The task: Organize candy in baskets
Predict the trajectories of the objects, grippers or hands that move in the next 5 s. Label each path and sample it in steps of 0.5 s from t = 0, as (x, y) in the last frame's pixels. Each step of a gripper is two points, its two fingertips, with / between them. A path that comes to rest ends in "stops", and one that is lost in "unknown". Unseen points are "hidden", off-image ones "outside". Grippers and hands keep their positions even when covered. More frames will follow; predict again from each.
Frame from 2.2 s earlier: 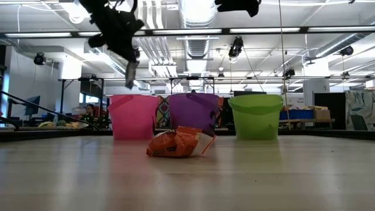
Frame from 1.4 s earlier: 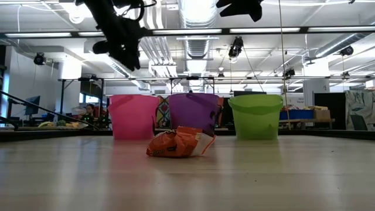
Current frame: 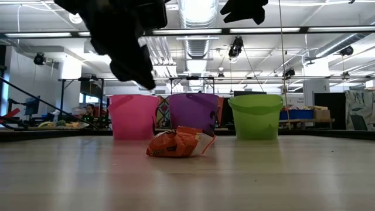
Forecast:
orange candy bag: (180, 142) (180, 142) (180, 142) (180, 141) (169, 81) (177, 62) (184, 72) hidden hidden hidden hidden
robot's left gripper: (153, 86)/(152, 81) (164, 119)/(162, 106) (174, 141)/(173, 138) (174, 147)/(173, 147) (157, 96)/(156, 93) (178, 51)/(179, 49) (179, 77)/(181, 76) (177, 75)/(184, 72) (173, 70)/(176, 63) (169, 104)/(173, 100) (167, 104)/(172, 100)
robot's right gripper: (221, 15)/(224, 22) (222, 15)/(224, 22) (223, 17)/(225, 24) (224, 20)/(227, 26) (224, 20)/(226, 26) (224, 20)/(227, 27) stops

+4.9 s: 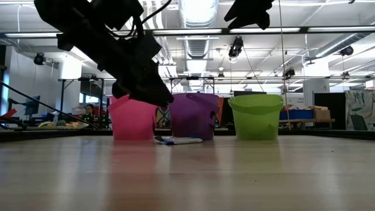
white and blue candy bar: (182, 141) (182, 141) (181, 141) (181, 141) (184, 138) (187, 136) (199, 119) (214, 88) (219, 73) (221, 70) (214, 52)
robot's left gripper: (166, 105)/(172, 102) (177, 117)/(184, 115) (179, 135)/(186, 136) (176, 134)/(182, 136) (175, 148)/(179, 149) (183, 138)/(184, 138) (189, 125)/(189, 125) (207, 87)/(207, 87) (213, 71)/(213, 71) (214, 68)/(214, 68) (195, 65)/(196, 65)
robot's right gripper: (225, 22)/(228, 29) (225, 22)/(228, 29) (225, 22)/(229, 29) (225, 22)/(229, 29) (226, 22)/(229, 29) (226, 22)/(229, 29) (248, 36)/(249, 45) (245, 56)/(244, 66) (237, 54)/(235, 63) (226, 68)/(226, 70) (223, 53)/(222, 54)

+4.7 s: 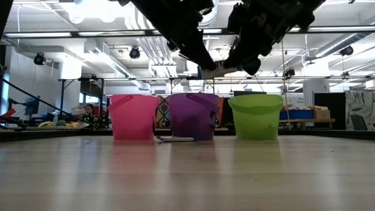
white and blue candy bar: (220, 70) (209, 40) hidden hidden hidden hidden (146, 48) (131, 84) (134, 84) hidden hidden
robot's left gripper: (212, 70)/(212, 70) (185, 50)/(187, 48) (151, 30)/(154, 26) outside outside outside (134, 60)/(135, 60) (135, 85)/(136, 85) (135, 76)/(140, 75) (157, 40)/(161, 33) (165, 72)/(173, 67)
robot's right gripper: (225, 66)/(225, 67) (216, 40)/(216, 41) (199, 7)/(199, 8) outside outside outside (192, 6)/(195, 18) (192, 6)/(195, 19) (194, 10)/(196, 22) (200, 25)/(203, 36) (200, 25)/(203, 36)

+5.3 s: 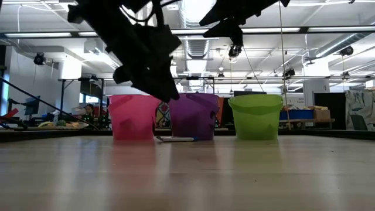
white and blue candy bar: (177, 139) (177, 139) (177, 139) (181, 141) (182, 143) (183, 144) (183, 144) (183, 142) (165, 106) (148, 70) (119, 66)
robot's left gripper: (169, 99)/(176, 97) (175, 123)/(176, 123) (170, 129)/(170, 129) (169, 138)/(169, 138) (174, 123)/(174, 123) (175, 131)/(177, 130) (170, 148)/(172, 151) (170, 150)/(170, 151) (169, 100)/(169, 98) (152, 58)/(154, 57) (121, 65)/(124, 64)
robot's right gripper: (200, 25)/(203, 36) (201, 26)/(204, 36) (202, 28)/(205, 38) (202, 29)/(205, 39) (202, 29)/(205, 39) (202, 26)/(205, 37) (202, 26)/(204, 37) (201, 25)/(204, 36) (204, 15)/(206, 28) (201, 12)/(204, 27) (201, 14)/(204, 28)

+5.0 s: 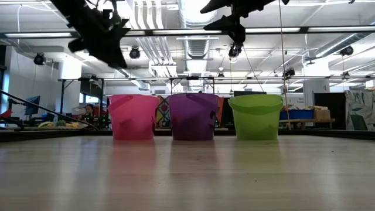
white and blue candy bar: (119, 66) (133, 90) hidden hidden hidden hidden hidden hidden hidden hidden hidden
robot's left gripper: (121, 65)/(124, 64) (127, 89)/(131, 87) (127, 79)/(136, 77) (148, 4)/outside outside outside outside (86, 2)/outside (86, 12)/outside (90, 27)/(80, 12) (90, 23)/(79, 8)
robot's right gripper: (201, 14)/(204, 28) (202, 16)/(205, 30) (202, 17)/(205, 30) (202, 6)/(202, 19) outside/(201, 6) outside outside outside/(227, 3) outside/(238, 9) outside/(261, 2) (279, 8)/(273, 20)

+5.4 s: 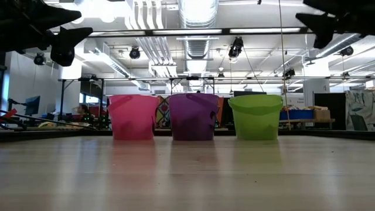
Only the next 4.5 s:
robot's left gripper: (91, 29)/(81, 16) (91, 33)/(81, 25) (92, 43)/(82, 35) stops
robot's right gripper: (293, 15)/(288, 26) (287, 57)/(283, 65) (286, 58)/(283, 66) stops

